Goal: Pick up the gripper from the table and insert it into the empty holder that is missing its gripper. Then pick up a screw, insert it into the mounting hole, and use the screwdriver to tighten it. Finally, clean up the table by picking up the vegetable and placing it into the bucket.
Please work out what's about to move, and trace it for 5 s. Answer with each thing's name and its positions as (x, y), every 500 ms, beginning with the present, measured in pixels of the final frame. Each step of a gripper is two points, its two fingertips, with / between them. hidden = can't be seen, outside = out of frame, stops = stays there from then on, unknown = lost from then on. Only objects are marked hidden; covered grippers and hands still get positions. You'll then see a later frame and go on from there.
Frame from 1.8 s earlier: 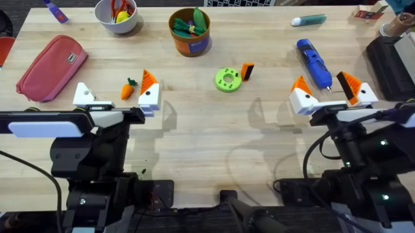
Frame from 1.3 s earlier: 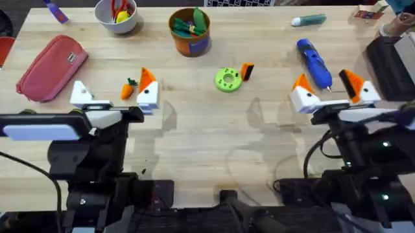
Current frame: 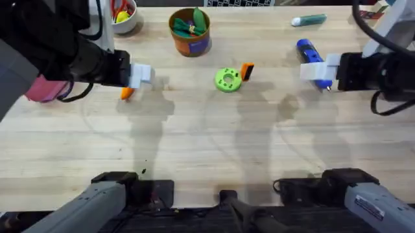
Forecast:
orange toy carrot: (128, 89) (128, 89) (128, 89) (123, 89) (111, 87) (101, 86) (98, 86) (99, 86) (100, 85) hidden hidden
left gripper: (94, 76)/(147, 76) (89, 80)/(137, 83) (98, 84)/(141, 90) (101, 86)/(139, 92) (99, 85)/(135, 92) (86, 63)/(125, 72) (76, 47)/(123, 52) (72, 47)/(129, 48) (71, 64)/(132, 64) (78, 90)/(139, 90) (77, 67)/(138, 67)

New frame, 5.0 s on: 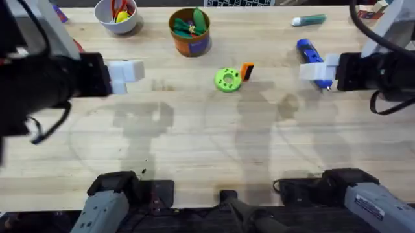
left gripper: (77, 67)/(138, 67) (100, 68)/(162, 78) (123, 69)/(186, 90) (147, 80)/(200, 107) (158, 86)/(207, 119) (163, 88)/(210, 126) (165, 89)/(211, 130) stops
right gripper: (305, 71)/(357, 71) (305, 71)/(357, 71) (305, 71)/(357, 71) (305, 71)/(357, 71) (305, 71)/(357, 71) (305, 71)/(357, 71) (305, 71)/(357, 71) (305, 71)/(357, 71) (300, 67)/(349, 65) (257, 64)/(296, 57) (246, 65)/(273, 60)

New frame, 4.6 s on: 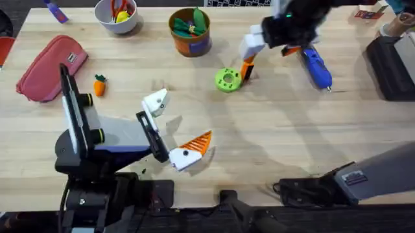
orange gripper finger with black pad: (247, 71) (247, 71) (248, 71) (244, 65) (236, 48) (225, 50) (213, 79) (202, 96) (190, 100) (181, 102) (179, 103)
right gripper: (246, 63)/(283, 55) (246, 66)/(271, 61) (245, 68)/(259, 67) (241, 63)/(249, 65) (234, 47)/(240, 50) (225, 49)/(230, 53) (217, 76)/(221, 82) (209, 91)/(213, 97) (198, 94)/(202, 100) (189, 95)/(193, 101) (187, 95)/(191, 102)

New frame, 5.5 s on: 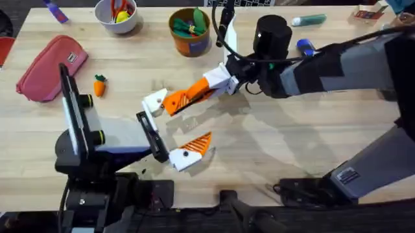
orange gripper finger with black pad: (178, 102) (176, 100) (172, 101) stops
left gripper: (166, 89)/(211, 131) (166, 89)/(211, 131) (166, 89)/(211, 130) (165, 88)/(210, 129) (173, 91)/(211, 129) (191, 98)/(211, 130) stops
right gripper: (185, 95)/(189, 102) (181, 93)/(186, 100) (176, 94)/(181, 101) (172, 94)/(178, 101) (168, 92)/(177, 102) (167, 87)/(182, 104) (187, 75)/(203, 93) (229, 56)/(259, 60) (242, 58)/(280, 50) (228, 74)/(257, 66) (227, 81)/(248, 74)

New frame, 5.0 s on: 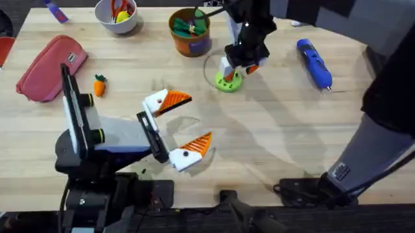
right gripper: (227, 81)/(248, 74) (227, 80)/(242, 74) (228, 81)/(241, 77) (231, 79)/(239, 76) (233, 77)/(237, 76) (235, 74)/(239, 73) (236, 71)/(240, 70) (211, 78)/(214, 78) (185, 86)/(189, 86) (167, 92)/(171, 93) (162, 95)/(166, 96)

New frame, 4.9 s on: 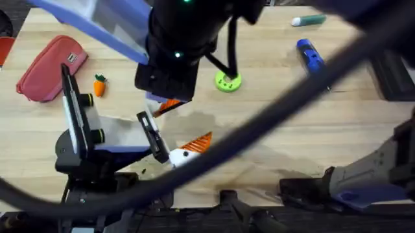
right gripper: (162, 95)/(166, 95) (161, 97)/(165, 97) (161, 98)/(165, 98) (160, 97)/(164, 98) (159, 98)/(163, 98) (158, 99)/(162, 100) (157, 100)/(161, 101) (155, 100)/(162, 101) (152, 99)/(163, 102) (148, 98)/(165, 103) (149, 83)/(169, 92)

